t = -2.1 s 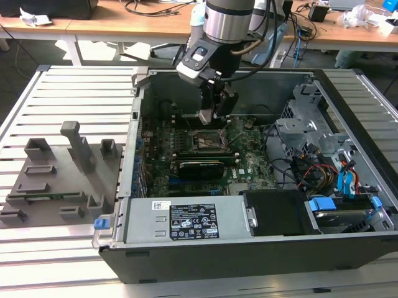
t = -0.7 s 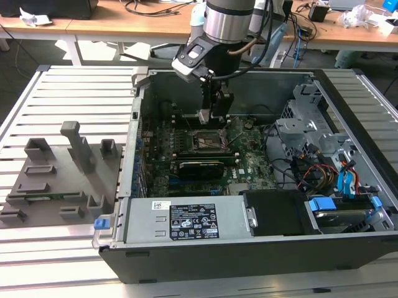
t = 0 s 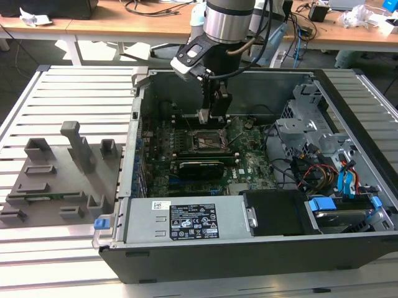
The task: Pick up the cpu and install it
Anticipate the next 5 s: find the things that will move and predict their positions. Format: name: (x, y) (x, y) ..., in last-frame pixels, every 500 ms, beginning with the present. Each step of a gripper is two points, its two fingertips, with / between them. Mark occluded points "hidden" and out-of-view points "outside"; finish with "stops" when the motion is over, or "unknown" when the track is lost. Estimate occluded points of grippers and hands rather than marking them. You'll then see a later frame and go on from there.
gripper: (211, 124)/(207, 111) (209, 124)/(208, 111) (209, 124)/(208, 111) (210, 124)/(208, 111) (210, 124)/(207, 111) (212, 124)/(209, 112) (212, 125)/(209, 112) (212, 127)/(209, 115) (212, 129)/(209, 116) (212, 130)/(209, 117) (211, 132)/(208, 120)

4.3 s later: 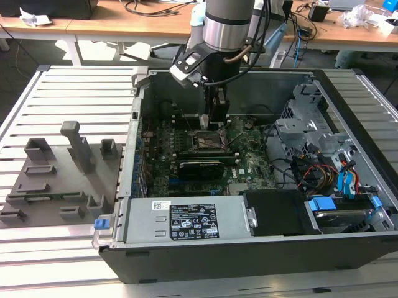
square silver CPU: (209, 122) (209, 123) (209, 124) (209, 125) (209, 127) (209, 129) (208, 131) (208, 133) (208, 135) stops
gripper: (212, 129)/(209, 117) (211, 131)/(209, 119) (211, 132)/(208, 120) (211, 132)/(209, 120) (211, 134)/(209, 122) (211, 136)/(208, 124) (211, 138)/(208, 126) (210, 140)/(208, 128) (210, 142)/(208, 130) (210, 144)/(208, 132) (209, 146)/(207, 134)

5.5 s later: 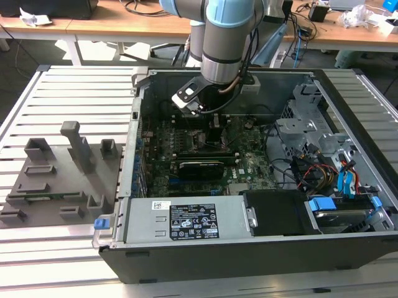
gripper: (208, 147)/(206, 135) (208, 148)/(206, 136) (208, 148)/(206, 136) (208, 148)/(206, 136) (209, 149)/(206, 135) (208, 148)/(206, 134) (208, 148)/(205, 134) (208, 144)/(206, 131) (204, 139)/(204, 135) stops

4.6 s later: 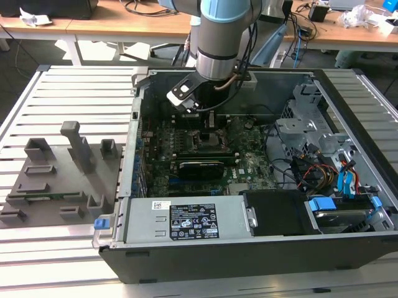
gripper: (204, 139)/(204, 139) (204, 140)/(204, 140) (207, 140)/(207, 140) (211, 140)/(211, 140) (212, 138)/(212, 138) (213, 130)/(213, 130) (214, 124)/(214, 123) (215, 119)/(215, 119) (216, 113)/(216, 113) (217, 108)/(217, 108) (217, 106)/(217, 106)

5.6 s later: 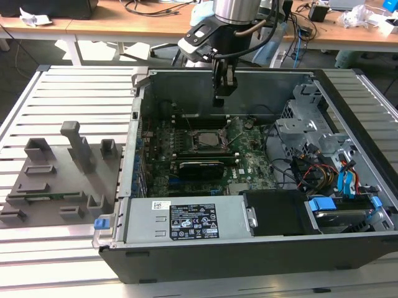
gripper: (217, 106)/(217, 106) (217, 106)/(217, 105) (217, 104)/(217, 104) (225, 103)/(225, 103) (231, 103)/(231, 103) (237, 103)/(237, 103) (241, 103)/(241, 103) (245, 104)/(245, 103) (247, 107)/(247, 107) (249, 109)/(249, 109) (251, 111)/(251, 111)

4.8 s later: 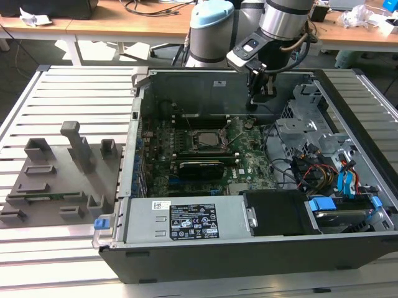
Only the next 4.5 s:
gripper: (251, 110)/(251, 110) (252, 113)/(252, 112) (251, 115)/(251, 115) (250, 118)/(250, 118) (248, 122)/(248, 122) (247, 124)/(247, 124) (243, 125)/(243, 125) (239, 125)/(239, 125) (236, 125)/(236, 125) (234, 125)/(234, 125)

